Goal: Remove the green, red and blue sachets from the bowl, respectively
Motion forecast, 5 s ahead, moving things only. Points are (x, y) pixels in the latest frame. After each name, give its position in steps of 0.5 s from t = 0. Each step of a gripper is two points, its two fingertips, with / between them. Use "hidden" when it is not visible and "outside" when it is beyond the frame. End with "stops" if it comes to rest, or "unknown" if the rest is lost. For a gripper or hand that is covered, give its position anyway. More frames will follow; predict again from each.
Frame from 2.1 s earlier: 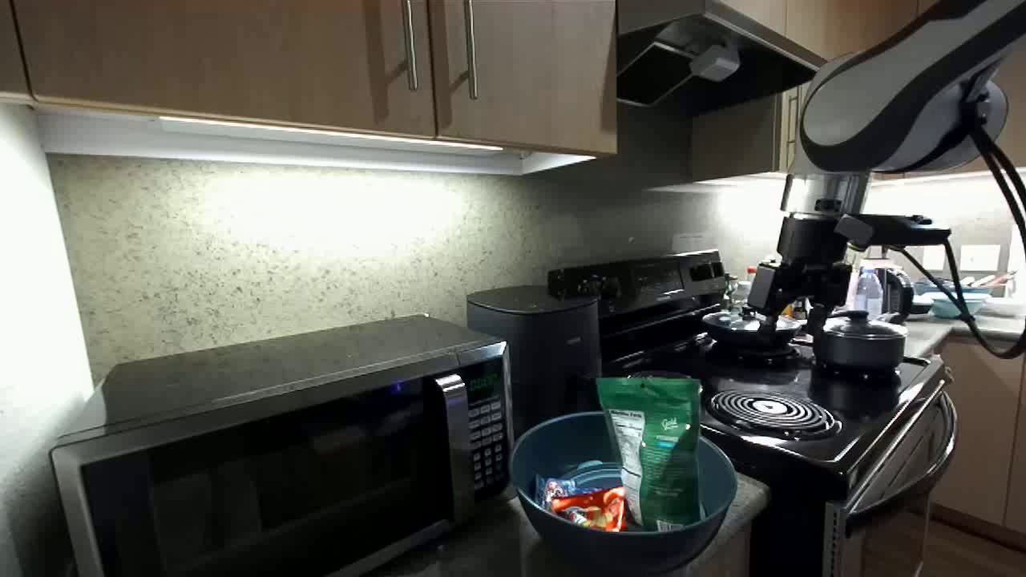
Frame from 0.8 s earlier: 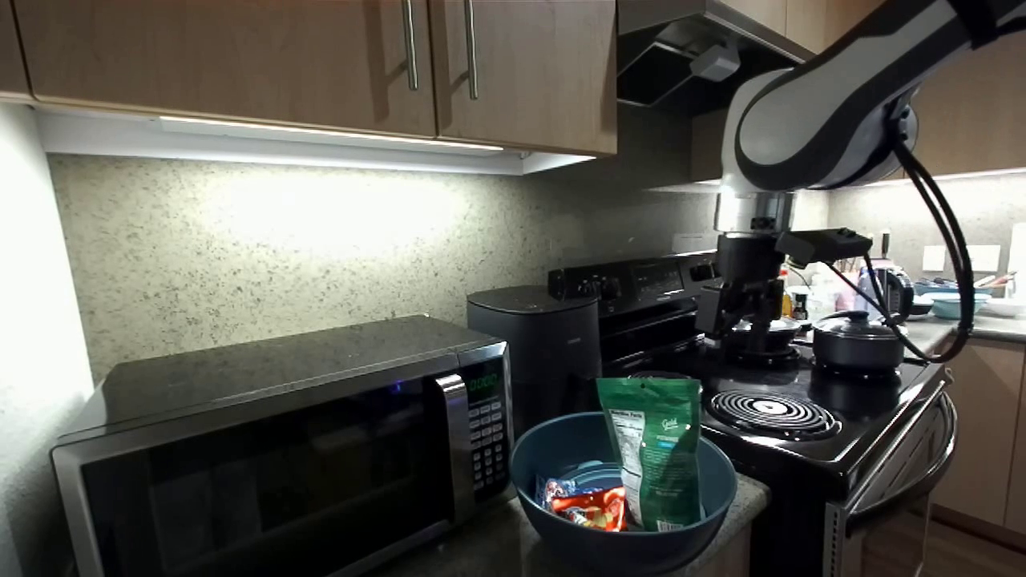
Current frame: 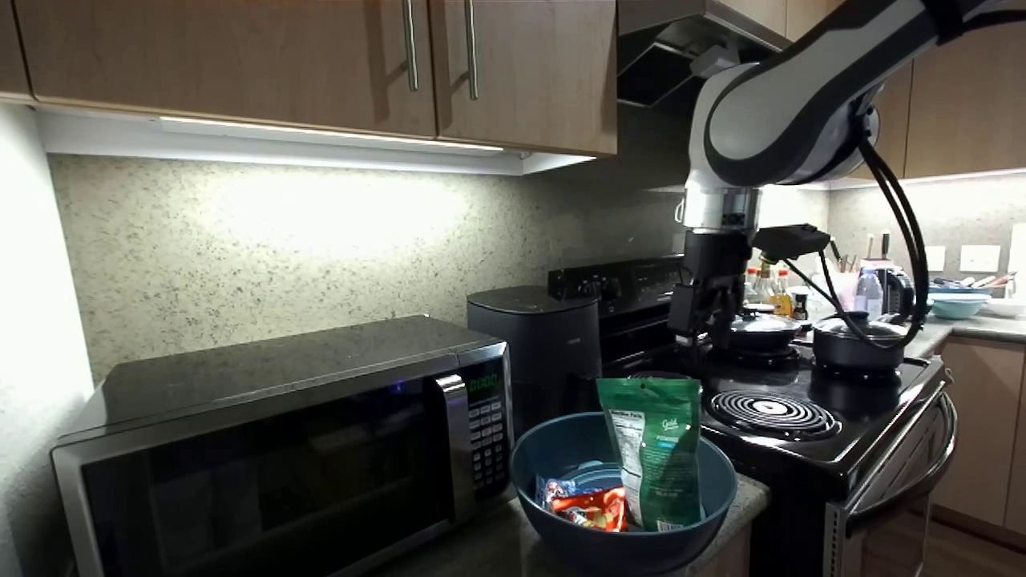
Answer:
green sachet: (654, 452) (654, 452) (658, 450) (662, 447) (669, 430) (662, 433) (656, 440) (649, 443) (647, 435) (641, 438) (607, 462)
gripper: (719, 347)/(687, 362) (678, 363)/(652, 384) (679, 416)/(662, 438) (664, 413)/(657, 422) (658, 373)/(658, 374) (668, 370)/(660, 377) (672, 381)/(656, 396) (649, 428)/(645, 432) (641, 406)/(639, 408) (652, 345)/(650, 346) (660, 344)/(649, 352)

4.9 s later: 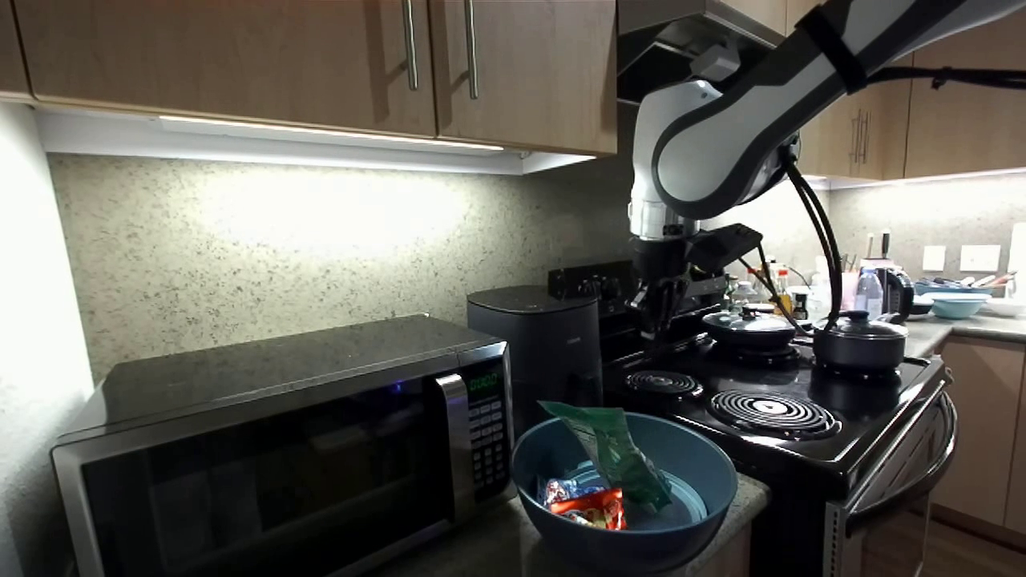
green sachet: (611, 454) (596, 484) (595, 486) (595, 486) (595, 486) (595, 489) (595, 492) (591, 487) (584, 467) (592, 391) (646, 373)
gripper: (658, 346)/(651, 351) (651, 337)/(630, 353) (645, 363)/(620, 388) (654, 396)/(635, 422) (638, 424)/(625, 456) (619, 481)/(619, 518) (618, 497)/(620, 519) (614, 505)/(614, 510) (600, 464)/(600, 466) (609, 380)/(608, 382) (667, 355)/(665, 357)

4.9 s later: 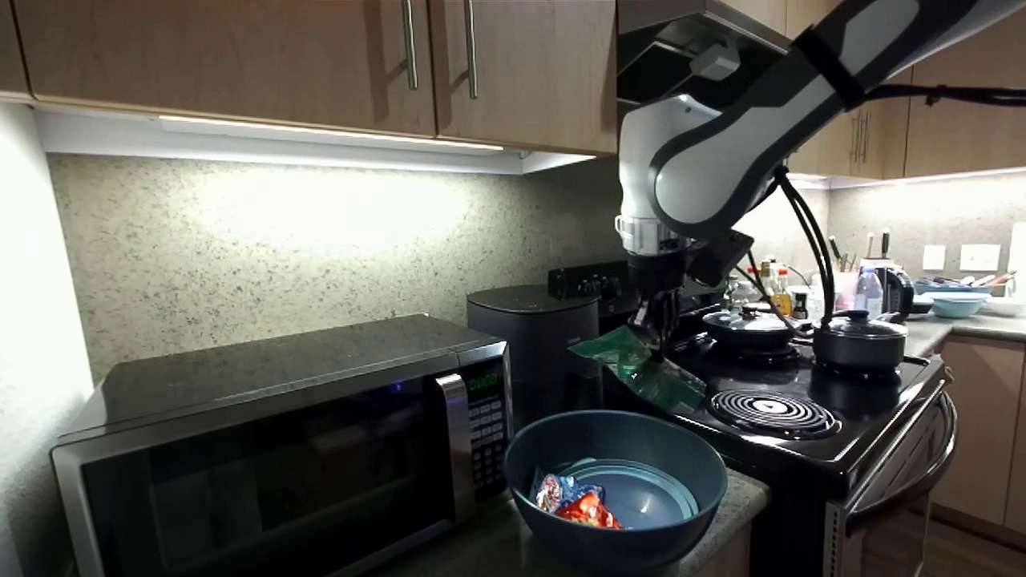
green sachet: (641, 370) (675, 392) (680, 409) (679, 425) (682, 442) (684, 456) stops
gripper: (658, 358)/(656, 360) (705, 363)/(702, 365) (701, 409)/(698, 410) (709, 409)/(706, 411) (711, 422)/(709, 424) (706, 419)/(692, 431) (701, 400)/(670, 423) (661, 376)/(630, 404) (621, 414)/(599, 450) (609, 465)/(597, 502) (606, 477)/(597, 516)

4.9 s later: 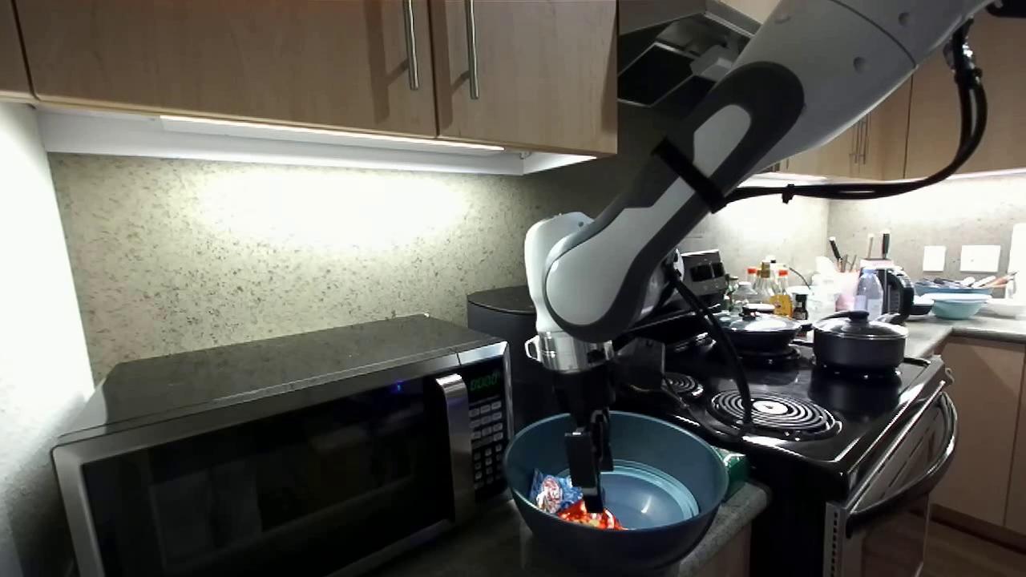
red sachet: (588, 515) (587, 516) (587, 515) (589, 450) (612, 405) (641, 398) (669, 397) (699, 403) (714, 428) (705, 428) (702, 427)
gripper: (607, 471)/(597, 509) (603, 511)/(600, 553) (599, 528)/(598, 548) (578, 461)/(577, 464) (620, 395)/(619, 397) (642, 399)/(641, 402) (669, 403)/(668, 405) (702, 406)/(701, 408) (715, 433)/(715, 435) (703, 428)/(701, 431) (705, 414)/(689, 435)

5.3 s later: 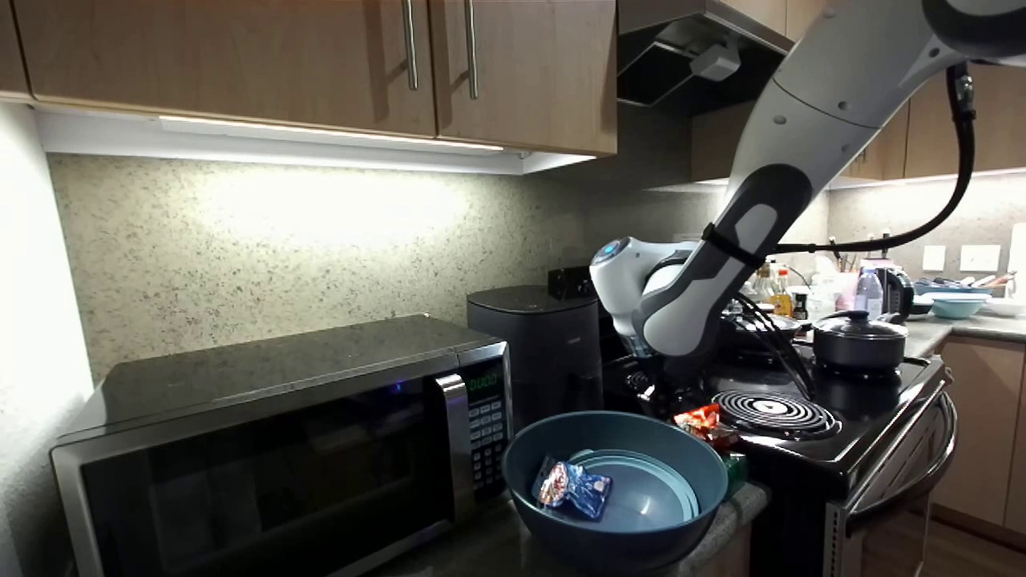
blue sachet: (572, 489) (571, 490) (571, 490) (571, 490) (571, 489) (575, 474) (579, 460) (587, 437) (619, 384) (661, 364) (695, 373)
gripper: (699, 399)/(676, 428) (669, 365)/(637, 399) (623, 372)/(592, 410) (602, 411)/(573, 454) (598, 456)/(570, 499) (610, 480)/(591, 514) (598, 485)/(589, 500) (607, 462)/(607, 462) (634, 400)/(634, 400) (680, 380)/(680, 380) (722, 393)/(722, 393)

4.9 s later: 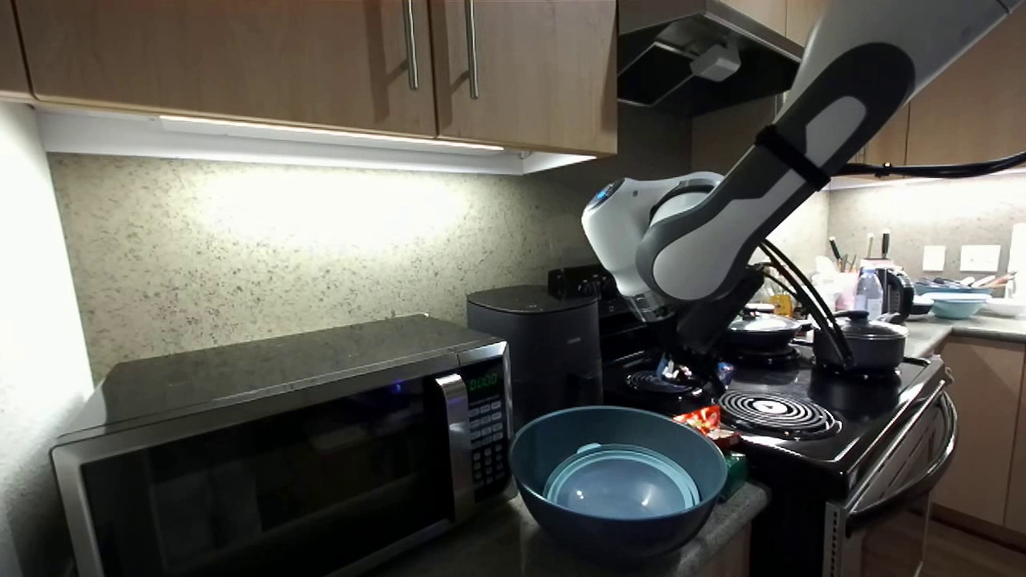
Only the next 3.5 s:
blue sachet: (694, 373) (699, 383) (702, 407) (700, 418) (696, 417) hidden hidden hidden
gripper: (718, 391)/(718, 392) (721, 399)/(721, 399) (724, 428)/(724, 429) (719, 435)/(719, 435) (707, 431)/(707, 431) (710, 415)/(694, 428) (707, 392)/(674, 419) (686, 337)/(651, 373)

